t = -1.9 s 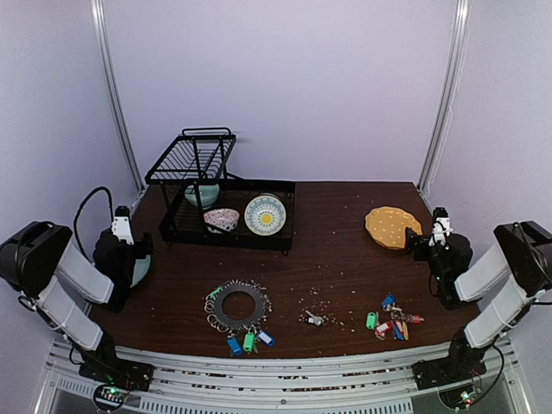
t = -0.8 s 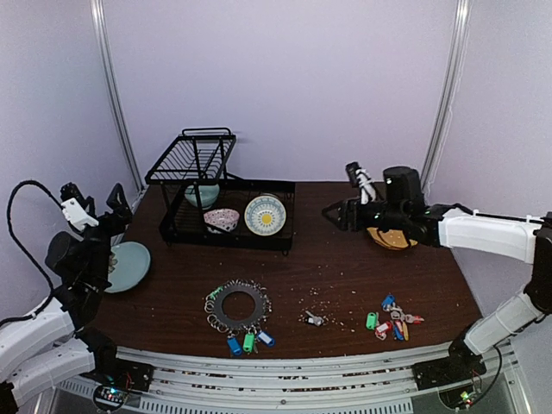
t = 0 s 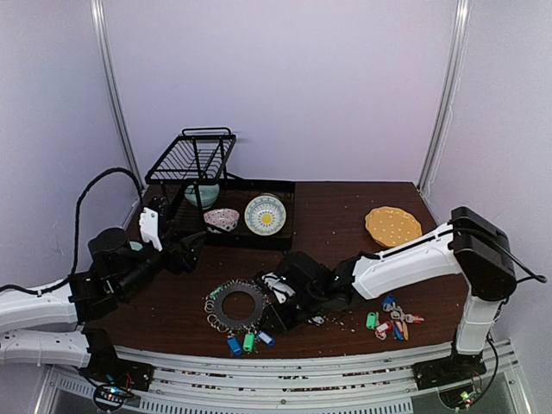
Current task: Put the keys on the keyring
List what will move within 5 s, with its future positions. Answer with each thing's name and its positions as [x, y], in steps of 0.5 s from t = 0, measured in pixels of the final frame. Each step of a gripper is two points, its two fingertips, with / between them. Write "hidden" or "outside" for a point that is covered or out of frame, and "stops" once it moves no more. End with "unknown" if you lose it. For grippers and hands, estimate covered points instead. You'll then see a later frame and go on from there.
grey keyring disc with tags: [238, 306] [238, 306] [238, 306] [261, 307] [274, 301] [278, 298] [277, 300] [275, 298] stops
left gripper: [205, 233]/[198, 250] [211, 238]/[204, 256] [212, 240]/[204, 257] [230, 245]/[229, 264] [248, 256]/[252, 275] [264, 272]/[266, 283] [270, 274]/[271, 279] [273, 273]/[273, 277] [271, 271]/[272, 278] [270, 268]/[271, 279] [266, 270]/[267, 280]
right gripper: [261, 317]/[276, 332] [263, 309]/[274, 329] [264, 304]/[273, 326] [266, 290]/[271, 301] [272, 274]/[272, 278] [273, 271]/[274, 275] [273, 273]/[274, 276] [273, 273]/[274, 276] [273, 273]/[274, 276] [273, 273]/[274, 277] [277, 264]/[278, 278]

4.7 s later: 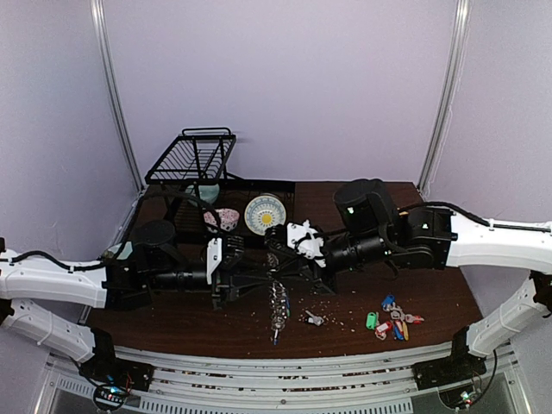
grey keyring disc with tags: [278, 296] [271, 297] [264, 299] [263, 306] [254, 295] [264, 284] [263, 265] [257, 282] [249, 281] [254, 282] [258, 282]
left gripper: [269, 267]/[271, 279] [264, 272]/[265, 280] [260, 277]/[260, 281] [258, 277]/[258, 280] [253, 270]/[253, 274] [261, 255]/[261, 259] [261, 237]/[261, 241] [258, 249]/[258, 253] [254, 252]/[254, 256] [248, 252]/[250, 260] [240, 253]/[246, 268]
right gripper: [273, 273]/[273, 277] [280, 260]/[281, 279] [288, 247]/[289, 281] [280, 249]/[281, 276] [273, 253]/[275, 276] [267, 255]/[271, 274] [281, 242]/[285, 265] [263, 245]/[265, 256] [253, 251]/[255, 258] [253, 251]/[255, 257] [260, 251]/[261, 255]

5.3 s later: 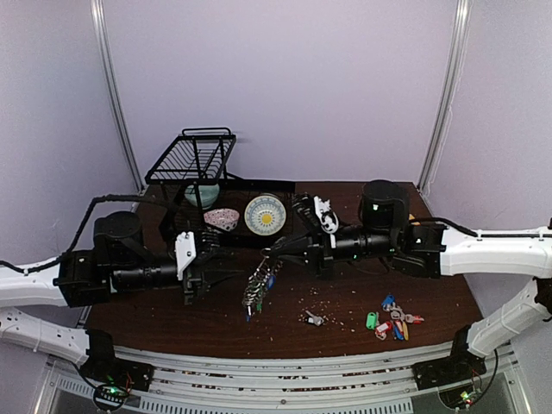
grey keyring disc with tags: [260, 281] [265, 282] [270, 284] [267, 277] [252, 297] [255, 305] [245, 296] [241, 289] [236, 285] [242, 290] [250, 292]
silver key with black tag: [314, 319] [314, 319] [314, 319] [314, 319] [314, 319] [314, 319] [314, 319] [314, 319] [314, 319] [310, 313] [284, 278]
left gripper: [235, 254]/[243, 273] [249, 251]/[253, 265] [263, 249]/[263, 257] [264, 250]/[264, 256] [256, 275]/[256, 278] [252, 283]/[252, 288] [243, 276]/[243, 280] [235, 268]/[235, 272] [233, 265]/[233, 268] [238, 268]/[238, 271] [251, 277]/[251, 281]
right gripper: [263, 250]/[264, 254] [264, 248]/[265, 252] [266, 247]/[266, 251] [263, 246]/[265, 253] [285, 233]/[285, 256] [292, 237]/[293, 260] [312, 257]/[321, 271] [320, 302]/[329, 309] [321, 319]/[327, 324] [317, 313]/[319, 317] [290, 271]/[291, 274]

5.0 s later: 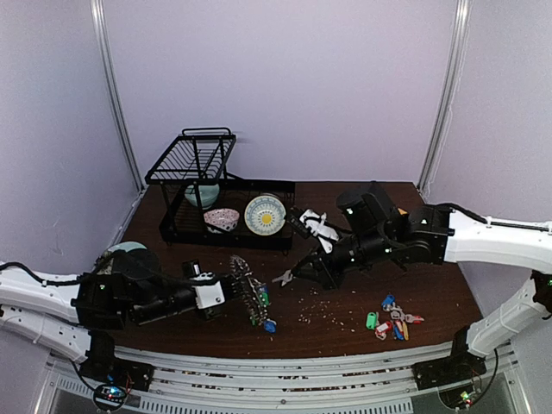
grey keyring disc with tags: [249, 292] [261, 292] [266, 292] [268, 292] [268, 291] [264, 297] [259, 301] [261, 296] [269, 298] [271, 299] [264, 298]
silver key with black tag: [285, 278] [281, 281] [277, 281] [275, 279] [274, 279] [271, 282] [273, 285] [275, 285] [274, 285] [275, 280] [272, 280]
left gripper: [249, 278]/[249, 281] [263, 274]/[263, 278] [266, 272]/[266, 275] [266, 271]/[266, 274] [265, 270]/[265, 274] [262, 276]/[262, 279] [258, 278]/[258, 281] [261, 275]/[261, 279] stops
right gripper: [291, 271]/[292, 274] [279, 272]/[280, 275] [273, 271]/[274, 274] [271, 270]/[272, 273] [269, 269]/[270, 273] [269, 273]/[269, 276] [272, 276]/[273, 279] [273, 276]/[274, 280] [273, 275]/[273, 279] [273, 269]/[273, 273] [270, 270]/[271, 273]

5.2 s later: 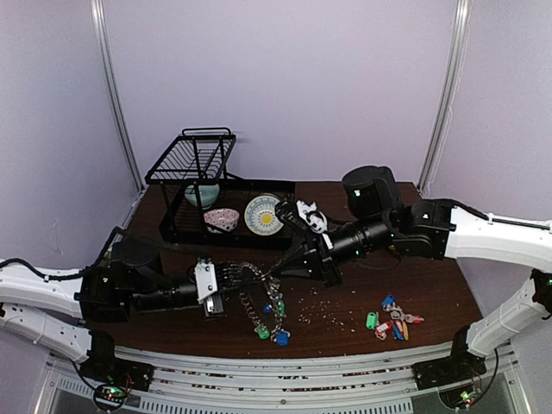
grey keyring disc with tags: [260, 298] [261, 303] [255, 289] [256, 295] [260, 299] [260, 298] [266, 302] [266, 293] [269, 299] [268, 302] [271, 293]
silver key with black tag: [270, 282] [278, 279] [300, 296] [302, 322] [303, 328] stops
left gripper: [264, 278]/[264, 281] [262, 278]/[262, 282] [250, 270]/[250, 274] [249, 269]/[249, 273] [253, 270]/[253, 274] [257, 272]/[257, 276] [258, 270]/[259, 274] [254, 247]/[259, 263] [256, 260]/[262, 278] [266, 271]/[268, 276] [267, 266]/[267, 270]
right gripper: [268, 272]/[269, 275] [275, 268]/[275, 271] [299, 288]/[300, 292] [307, 320]/[311, 324] [286, 288]/[289, 302] [259, 263]/[262, 280] [259, 271]/[260, 274] [267, 266]/[268, 269] [271, 271]/[272, 275] [271, 272]/[272, 276] [275, 257]/[277, 273]

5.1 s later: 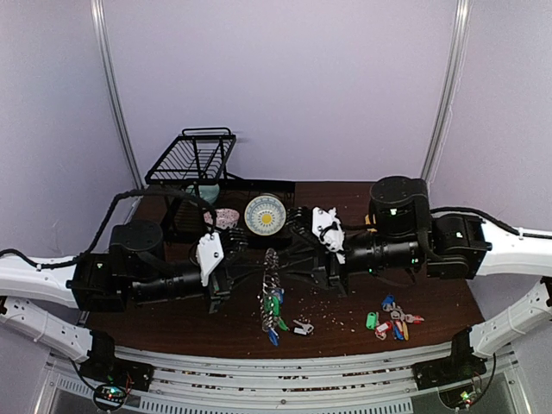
grey keyring disc with tags: [271, 292] [264, 280] [243, 275] [232, 272] [243, 277] [243, 276] [270, 287] [272, 286] [273, 291] [266, 306] [271, 298]
silver key with black tag: [303, 328] [303, 328] [303, 328] [303, 328] [304, 328] [303, 282] [292, 283] [286, 282] [283, 278] [284, 276] [293, 287]
left gripper: [267, 266]/[267, 269] [258, 251]/[258, 255] [244, 246]/[244, 250] [237, 246]/[237, 250] [236, 247]/[236, 251] [249, 260]/[249, 263] [265, 265]/[265, 268] [271, 267]/[271, 271] [274, 271]/[274, 274] [275, 288]/[275, 291] [271, 283]/[271, 286]
right gripper: [276, 255]/[278, 273] [289, 233]/[285, 248] [306, 316]/[319, 328] [306, 329]/[319, 339] [309, 330]/[319, 341] [303, 278]/[305, 281] [289, 273]/[290, 277] [284, 273]/[285, 276] [281, 269]/[282, 272] [284, 266]/[285, 270] [292, 278]/[293, 281]

